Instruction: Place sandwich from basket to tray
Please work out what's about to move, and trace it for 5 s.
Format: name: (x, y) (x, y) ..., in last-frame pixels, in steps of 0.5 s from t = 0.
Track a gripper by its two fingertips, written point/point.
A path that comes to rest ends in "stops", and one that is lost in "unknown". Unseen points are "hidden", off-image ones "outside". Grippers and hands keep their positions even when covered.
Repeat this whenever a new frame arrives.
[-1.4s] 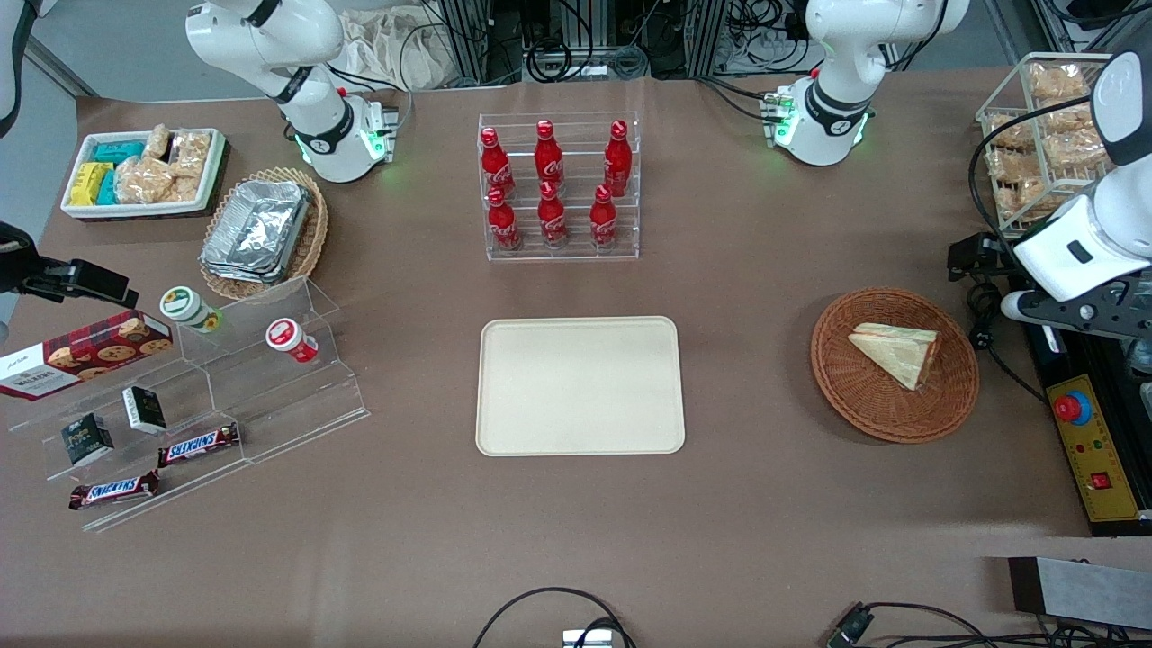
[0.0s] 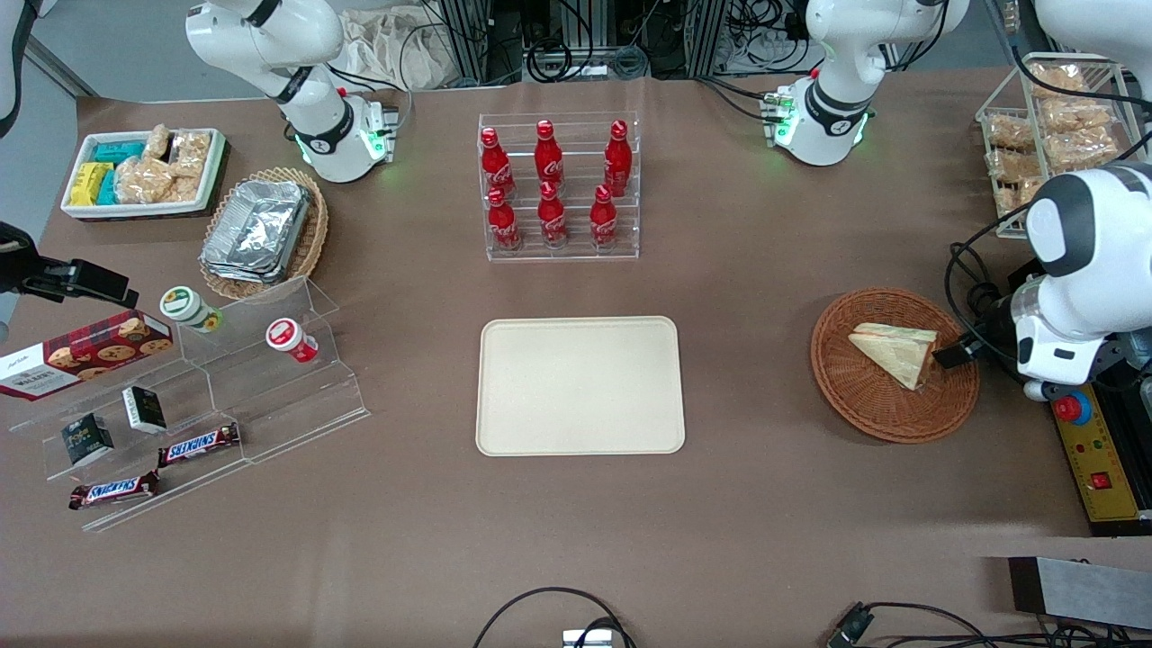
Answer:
wrapped triangular sandwich: (898, 351) (898, 351) (897, 351) (894, 354) (901, 366) (850, 371) hidden hidden hidden (652, 373) (652, 373)
gripper: (939, 357)/(982, 328) (914, 359)/(950, 327) (898, 359)/(932, 328) (901, 362)/(915, 345) (918, 367)/(925, 360) (849, 366)/(860, 362) (668, 355)/(678, 355) (647, 368)/(658, 369) (632, 378)/(671, 377) (673, 373)/(732, 368) (759, 351)/(821, 344)

